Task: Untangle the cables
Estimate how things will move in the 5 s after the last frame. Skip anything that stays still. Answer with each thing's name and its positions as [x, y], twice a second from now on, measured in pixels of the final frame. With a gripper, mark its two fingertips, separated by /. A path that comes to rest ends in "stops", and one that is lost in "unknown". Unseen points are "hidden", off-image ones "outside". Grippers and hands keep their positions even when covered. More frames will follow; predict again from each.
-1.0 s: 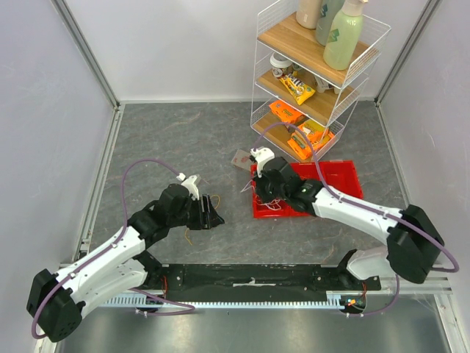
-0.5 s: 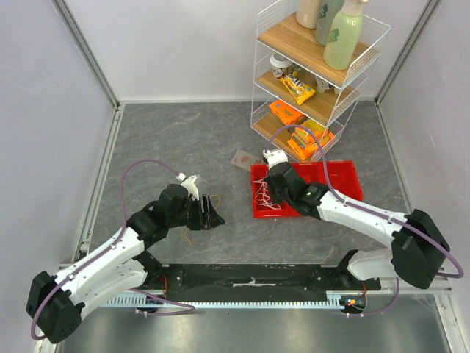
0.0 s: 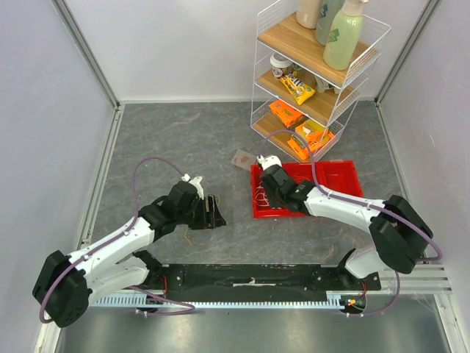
yellow cable: [203, 218] [203, 219] [208, 219] [221, 216] [225, 223] [227, 224] [226, 223] [227, 222] [237, 221] [306, 177] [342, 170]
robot's left gripper: [211, 224]/[224, 223] [209, 223]/[224, 222] [219, 231]/[219, 231] [229, 218]/[229, 218] [231, 224]/[231, 224] [231, 222]/[231, 222] [231, 218]/[231, 218] [230, 215]/[230, 215] [226, 210]/[229, 212] [209, 210]/[219, 210] [208, 212]/[218, 212]
robot's right gripper: [273, 197]/[273, 197] [262, 190]/[277, 183] [251, 207]/[264, 200] [239, 214]/[251, 205] [232, 230]/[236, 212] [231, 235]/[236, 214] [220, 237]/[230, 216] [217, 223]/[223, 214] [224, 218]/[224, 218] [300, 165]/[300, 165] [346, 168]/[346, 168]

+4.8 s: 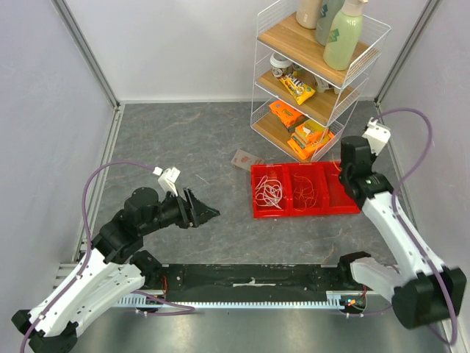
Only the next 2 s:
yellow cable: [342, 165] [340, 180] [339, 190] stops
robot's left gripper: [208, 211]/[218, 211] [208, 212]/[219, 212] [210, 212]/[221, 212] [220, 211]/[227, 213] [186, 210]/[184, 230]
robot's right gripper: [356, 158]/[356, 158] [341, 182]/[341, 182] [328, 170]/[344, 174] [271, 178]/[287, 172] [372, 173]/[388, 170]

